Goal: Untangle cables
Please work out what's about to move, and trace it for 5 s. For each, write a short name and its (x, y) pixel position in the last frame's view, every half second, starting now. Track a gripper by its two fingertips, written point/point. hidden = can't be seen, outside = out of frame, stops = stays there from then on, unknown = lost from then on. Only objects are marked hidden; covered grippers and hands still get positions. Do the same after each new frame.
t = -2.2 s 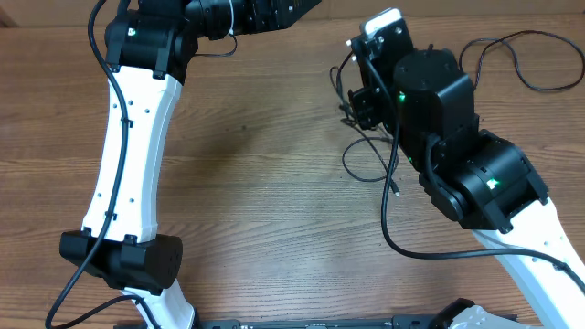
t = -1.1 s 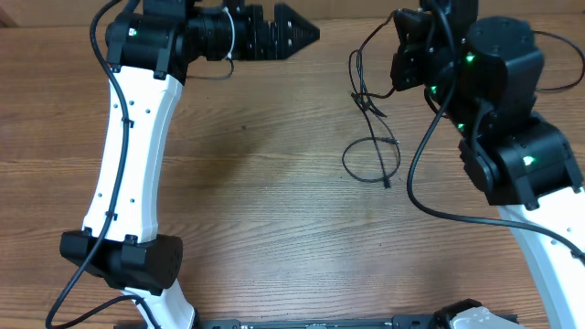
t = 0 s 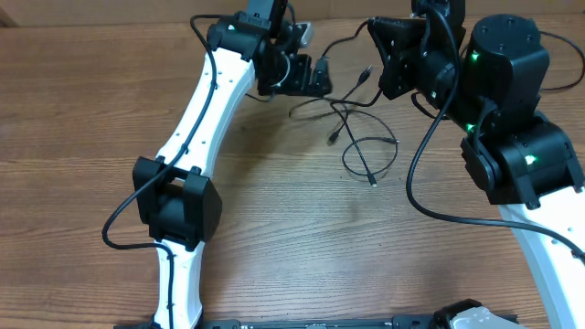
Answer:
black USB cable: (358, 91) (366, 91) (364, 91) (376, 62) (376, 68) (376, 71) (367, 101) (361, 132) (364, 159) (380, 172) (415, 180)
thin black cable: (353, 135) (354, 142) (355, 143) (358, 135) (360, 141) (362, 142) (360, 143) (356, 147) (349, 154) (348, 158) (350, 161)
robot's left gripper: (289, 89)/(328, 88) (242, 90)/(278, 86) (250, 91)/(285, 90) (250, 91)/(285, 90) (286, 113)/(313, 126) (293, 92)/(322, 118) (266, 77)/(306, 92) (244, 74)/(287, 81) (246, 81)/(288, 85) stops
robot's right gripper: (374, 27)/(374, 27) (398, 18)/(398, 18) (391, 18)/(391, 18) outside outside outside (402, 0)/(402, 0) (378, 55)/(378, 55) (371, 69)/(371, 69) (395, 101)/(395, 101) (449, 118)/(449, 118)

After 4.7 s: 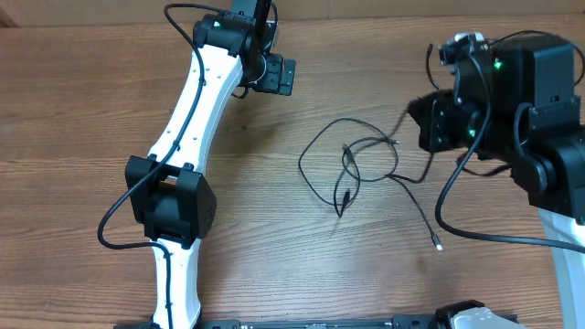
black USB cable: (391, 175) (434, 179) (444, 127) (437, 111) (436, 105) (441, 93) (504, 121) (490, 115) (436, 68) (500, 108) (523, 126)
robot's right gripper: (414, 111)/(414, 111) (478, 110)/(478, 110) (492, 58)/(492, 58) (511, 41)/(511, 41) (500, 30)/(500, 30) (538, 29)/(538, 29) (565, 78)/(565, 78) (512, 57)/(512, 57) (509, 25)/(509, 25) outside outside

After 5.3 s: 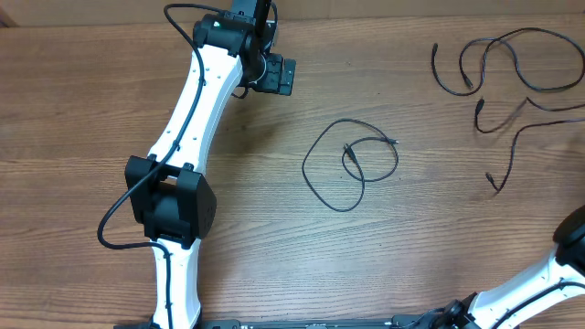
black USB cable: (525, 130) (543, 135) (545, 155) (545, 155) (545, 155) (545, 155) (545, 155) (544, 154) (541, 143) (537, 121) (537, 115)
robot's right gripper: outside outside outside outside (545, 145)/outside (532, 169)/(575, 192) (547, 176)/outside (540, 168)/(580, 191) (535, 144)/(575, 164) (530, 119)/(568, 136) (528, 112)/(564, 129)

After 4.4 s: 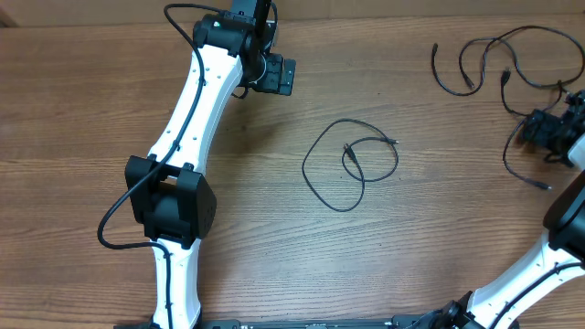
robot's right gripper: (529, 123)/(568, 140) (529, 111)/(566, 129) (521, 121)/(557, 141) (527, 87)/(574, 102) (411, 89)/(453, 71) (376, 112)/(407, 93) (355, 129)/(381, 109) (354, 136)/(378, 113) (360, 138)/(382, 116) (361, 134)/(380, 115) (364, 135)/(377, 122)

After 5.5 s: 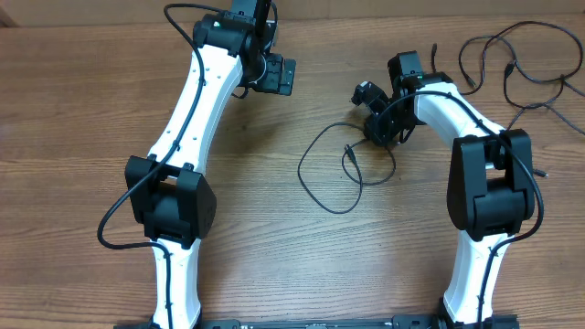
thin black cable: (347, 164) (352, 162) (375, 102) (401, 87) (428, 71) (439, 69) (475, 68) (469, 70) (474, 101) (480, 131) (512, 158)
robot's right gripper: (367, 134)/(367, 134) (377, 128)/(377, 128) (388, 73)/(388, 73) (416, 17)/(416, 17) (451, 19)/(452, 19) (504, 15)/(505, 15) (519, 16)/(519, 16) (537, 17)/(537, 17) (527, 25)/(527, 25) (524, 83)/(524, 83) (580, 126)/(580, 126)

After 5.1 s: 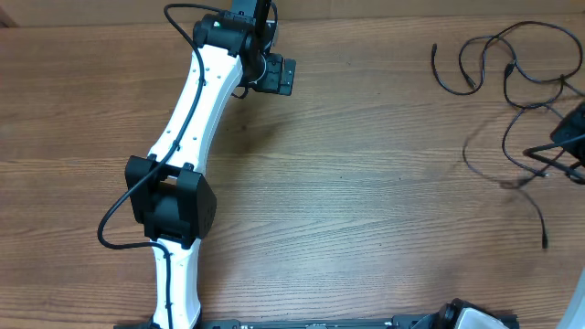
thin black cable: (519, 163) (532, 182) (540, 185) (547, 187) (554, 193) (553, 199) stops
robot's right gripper: (579, 134)/(579, 134) outside outside outside outside outside outside (452, 82)/(494, 95) (403, 88)/(446, 93) stops

